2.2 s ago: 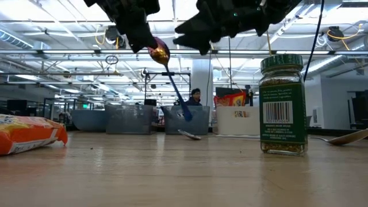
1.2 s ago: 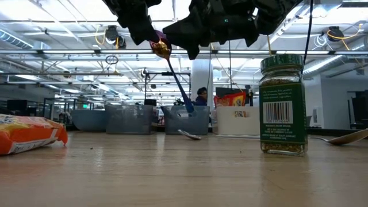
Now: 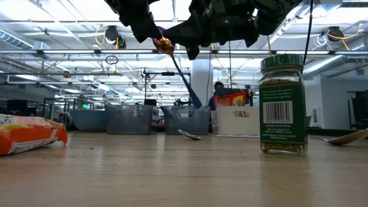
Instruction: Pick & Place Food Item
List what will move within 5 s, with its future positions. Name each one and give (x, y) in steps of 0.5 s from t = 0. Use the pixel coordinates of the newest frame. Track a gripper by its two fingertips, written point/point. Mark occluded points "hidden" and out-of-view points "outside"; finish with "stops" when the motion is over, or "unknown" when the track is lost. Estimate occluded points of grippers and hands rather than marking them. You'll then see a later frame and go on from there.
iridescent spoon: (175, 64) (177, 64) (179, 59) (177, 40) (184, 54) (185, 74) (182, 87) (178, 100) (176, 109) (175, 115) (182, 120)
robot's left gripper: (161, 39)/(161, 38) (162, 41)/(160, 35) (158, 38)/(154, 27) (147, 26)/(142, 13) (141, 30)/(134, 15) (143, 21)/(134, 5) (141, 22)/(131, 5) (141, 22)/(131, 6) (141, 23)/(131, 8) (142, 25)/(133, 10) (142, 26)/(134, 11)
robot's right gripper: (164, 34)/(164, 35) (164, 34)/(164, 34) (166, 28)/(166, 28) (168, 13)/(168, 13) (184, 32)/(184, 32) (171, 57)/(171, 57) (167, 74)/(167, 74) (168, 89)/(168, 89) (167, 97)/(167, 97) (165, 97)/(166, 97) (159, 76)/(162, 78)

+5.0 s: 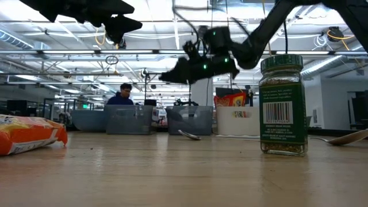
robot's left gripper: (142, 26)/(134, 11) (133, 29)/(129, 17) (121, 46)/(119, 34) (133, 66)/(132, 53) (154, 77)/(152, 66) (165, 90)/(161, 88) (177, 79)/(173, 74) (174, 65)/(168, 53) (173, 64)/(167, 52) (175, 62)/(169, 50) (177, 60)/(171, 48)
robot's right gripper: (159, 76)/(162, 78) (168, 8)/(171, 12) (219, 14)/(219, 20) (247, 42)/(243, 50) (261, 74)/(256, 73) (254, 65)/(252, 65) (269, 83)/(271, 82) (271, 108)/(274, 109) (272, 117)/(277, 118) (273, 119)/(277, 122) (271, 125)/(275, 127)

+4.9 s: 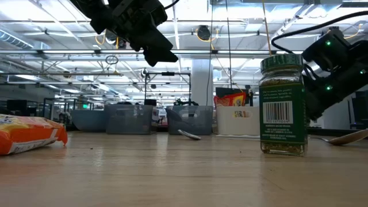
small spice jar with orange label: hidden hidden hidden hidden (240, 99) (217, 76) (201, 66) (198, 65) stops
robot's left gripper: (177, 60)/(171, 47) (177, 61)/(171, 49) (176, 61)/(171, 49) (176, 62)/(171, 49) (170, 73)/(166, 62) (174, 52)/(170, 44) (179, 50)/(175, 36) (192, 55)/(189, 41) (200, 54)/(197, 41) (200, 59)/(199, 47) (196, 61)/(195, 50)
robot's right gripper: (273, 127)/(278, 129) (270, 131)/(275, 132) (271, 135)/(274, 135) (265, 130)/(269, 130) (235, 101)/(236, 105) (214, 79)/(213, 84) (196, 73)/(194, 78) stops

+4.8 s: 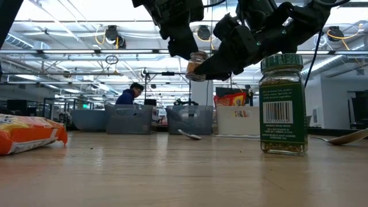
small spice jar with orange label: (198, 66) (198, 66) (197, 65) (197, 64) (197, 64) (196, 63) (196, 63) (196, 62) (195, 62) (195, 61) (194, 59)
robot's left gripper: (195, 62)/(195, 50) (196, 61)/(195, 50) (197, 62)/(194, 45) (202, 60)/(201, 40) (199, 64)/(199, 50) (199, 63)/(198, 51) (198, 63)/(197, 55) (201, 60)/(201, 55) (201, 60)/(201, 55) (200, 62)/(199, 56) (194, 54)/(193, 49)
robot's right gripper: (194, 72)/(193, 77) (194, 72)/(193, 77) (194, 72)/(193, 77) (194, 72)/(193, 76) (194, 70)/(192, 74) (194, 69)/(192, 74) (193, 67)/(191, 72) (192, 65)/(190, 70) (192, 65)/(190, 70) (193, 64)/(190, 71) (193, 59)/(191, 66)

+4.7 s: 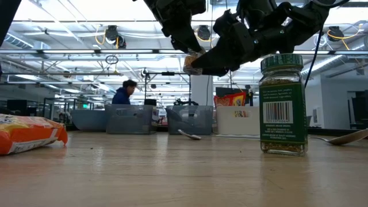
small spice jar with orange label: (194, 60) (194, 58) (194, 56) (183, 57) (169, 59) (155, 62) (143, 76) (131, 94) (132, 101) (132, 108) (132, 114)
robot's left gripper: (198, 59)/(197, 53) (194, 54)/(193, 48) (194, 54)/(193, 48) (190, 58)/(189, 53) (177, 60)/(176, 55) (157, 58)/(157, 53) (136, 86)/(138, 81) (132, 92)/(135, 90) (132, 95)/(136, 94) (133, 103)/(137, 103) (133, 114)/(137, 115)
robot's right gripper: (192, 63)/(190, 70) (193, 58)/(191, 66) (194, 55)/(190, 66) (196, 56)/(195, 66) (197, 62)/(196, 71) (205, 66)/(204, 74) (216, 57)/(217, 67) stops

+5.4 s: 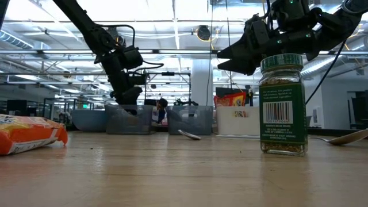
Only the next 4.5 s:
robot's left gripper: (134, 115)/(138, 115) (134, 115)/(139, 115) (134, 114)/(139, 115) (129, 96)/(134, 96) (130, 90)/(136, 88) (138, 57)/(143, 50) (135, 38)/(135, 26) (123, 28)/(111, 10) (126, 62)/(117, 50) (168, 88)/(161, 94)
robot's right gripper: (217, 56)/(217, 67) (217, 56)/(217, 67) (217, 56)/(217, 67) (217, 56)/(217, 67) (216, 53)/(217, 64) (216, 52)/(217, 64) (214, 46)/(215, 60) (206, 37)/(205, 54) (210, 46)/(214, 57) (221, 52)/(227, 59)

